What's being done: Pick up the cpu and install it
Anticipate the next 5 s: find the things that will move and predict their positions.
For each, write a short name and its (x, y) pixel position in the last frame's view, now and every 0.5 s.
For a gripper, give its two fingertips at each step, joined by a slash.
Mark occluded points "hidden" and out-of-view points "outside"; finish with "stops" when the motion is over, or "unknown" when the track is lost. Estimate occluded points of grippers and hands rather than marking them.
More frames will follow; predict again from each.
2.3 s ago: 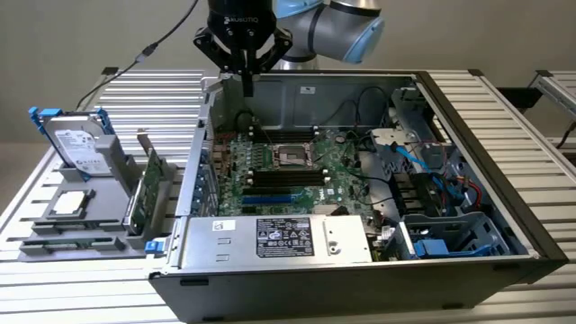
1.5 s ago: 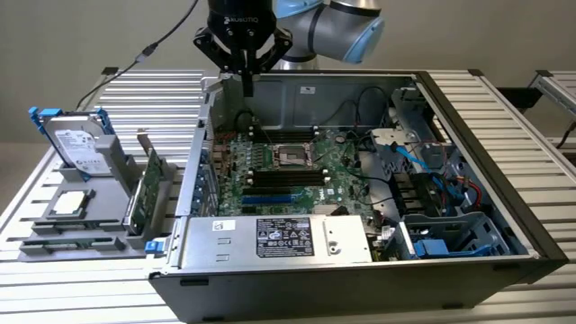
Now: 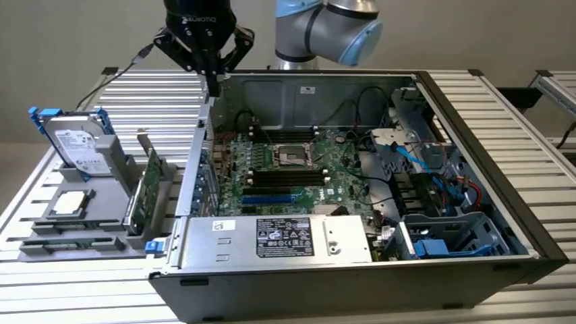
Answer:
gripper: (215, 93)/(215, 93) (200, 93)/(199, 93) (184, 94)/(184, 94) (169, 95)/(169, 95) (153, 97)/(153, 97) (139, 101)/(139, 101) (125, 105)/(124, 105) (111, 108)/(110, 108) (97, 112)/(96, 112) (83, 116)/(83, 116) (69, 121)/(69, 121)

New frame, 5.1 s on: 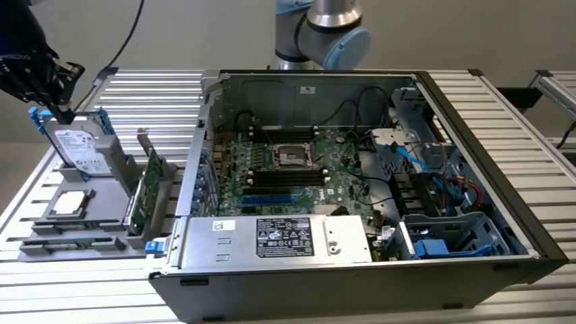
gripper: (66, 122)/(66, 122) (55, 127)/(54, 127) (47, 133)/(47, 133) (41, 137)/(41, 137) (37, 142)/(37, 142) (33, 144)/(32, 144) (34, 147)/(20, 147) (33, 151)/(14, 151) (34, 156)/(8, 155) (35, 159)/(7, 159) (39, 162)/(4, 162)

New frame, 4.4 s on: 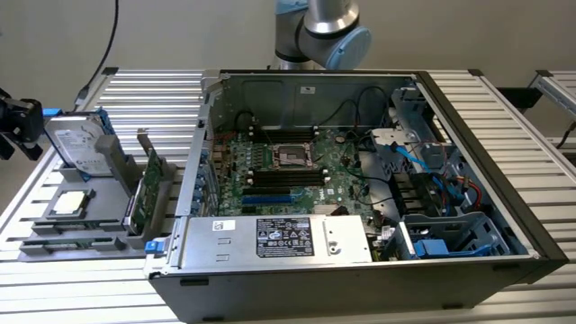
gripper: (34, 158)/(8, 158) (39, 161)/(4, 161) (43, 165)/(8, 166) (49, 169)/(14, 170) (55, 172)/(21, 174) (58, 176)/(24, 178) (61, 180)/(28, 182) (68, 182)/(26, 184) (70, 186)/(29, 188) (73, 189)/(32, 191) (76, 192)/(36, 195)

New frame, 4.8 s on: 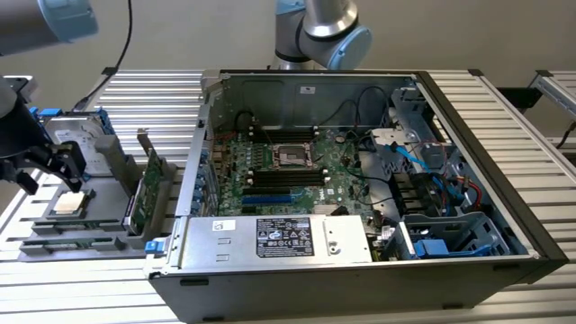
gripper: (75, 191)/(34, 193) (77, 194)/(38, 197) (80, 196)/(41, 199) (83, 198)/(45, 200) (84, 199)/(46, 202) (84, 201)/(47, 203) stops

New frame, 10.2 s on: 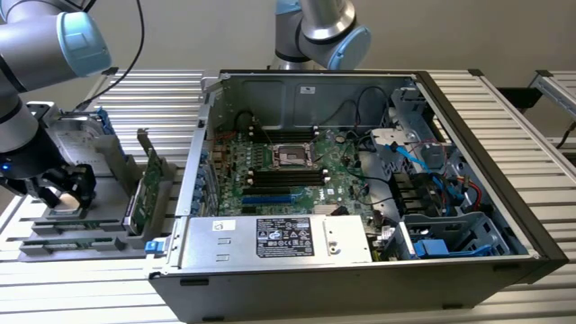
silver square CPU chip: (68, 202) (68, 202) (68, 202) (68, 202) (68, 202) (68, 202) (67, 200) (65, 198) (63, 196) (61, 194) (59, 193)
gripper: (85, 206)/(54, 207) (85, 206)/(54, 207) (85, 206)/(55, 207) (83, 207)/(57, 207) (83, 207)/(57, 207) (83, 206)/(56, 207) (82, 206)/(56, 206) (81, 205)/(55, 205) (80, 203)/(53, 203) (77, 199)/(50, 199) (73, 195)/(46, 195)

